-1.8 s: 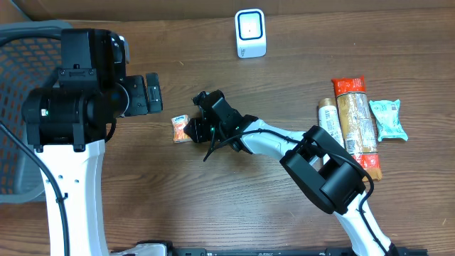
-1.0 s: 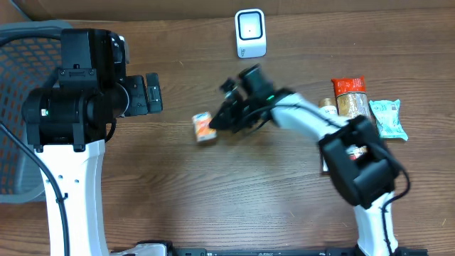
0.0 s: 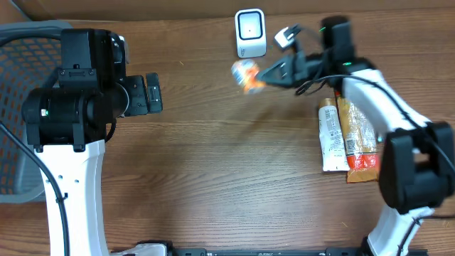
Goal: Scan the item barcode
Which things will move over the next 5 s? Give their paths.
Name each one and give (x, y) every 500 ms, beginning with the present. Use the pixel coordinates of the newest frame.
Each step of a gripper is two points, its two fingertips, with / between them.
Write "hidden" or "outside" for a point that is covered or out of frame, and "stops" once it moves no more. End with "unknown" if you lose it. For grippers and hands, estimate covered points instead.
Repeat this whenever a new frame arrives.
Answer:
small orange packet: (248, 76) (256, 66) (265, 55) (265, 28) hidden (257, 23) hidden (300, 62) (347, 114) (366, 144) (366, 144)
robot's right gripper: (260, 76)/(260, 76) (282, 49)/(282, 49) (279, 47)/(279, 47) (276, 40)/(276, 40) (266, 4)/(266, 4) (262, 31)/(262, 31) (259, 35)/(259, 35) (291, 55)/(291, 55) (359, 111)/(359, 111) (351, 114)/(370, 119) (309, 112)/(349, 102)

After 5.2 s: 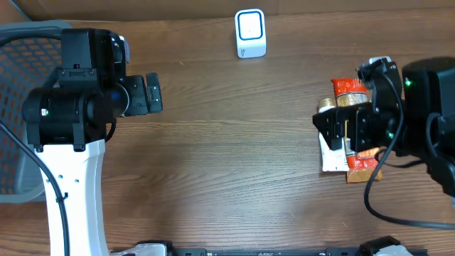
robot's left gripper: (108, 94)/(155, 91) (108, 94)/(155, 91) (108, 94)/(155, 91) (108, 94)/(155, 91) (108, 94)/(155, 91) (108, 94)/(155, 91) (107, 89)/(154, 85) (131, 99)/(177, 109) (154, 139)/(192, 151) (158, 144)/(194, 156) (158, 144)/(194, 156)
robot's right gripper: (316, 121)/(357, 111) (348, 98)/(398, 90) (357, 122)/(402, 117) (342, 145)/(380, 140) stops

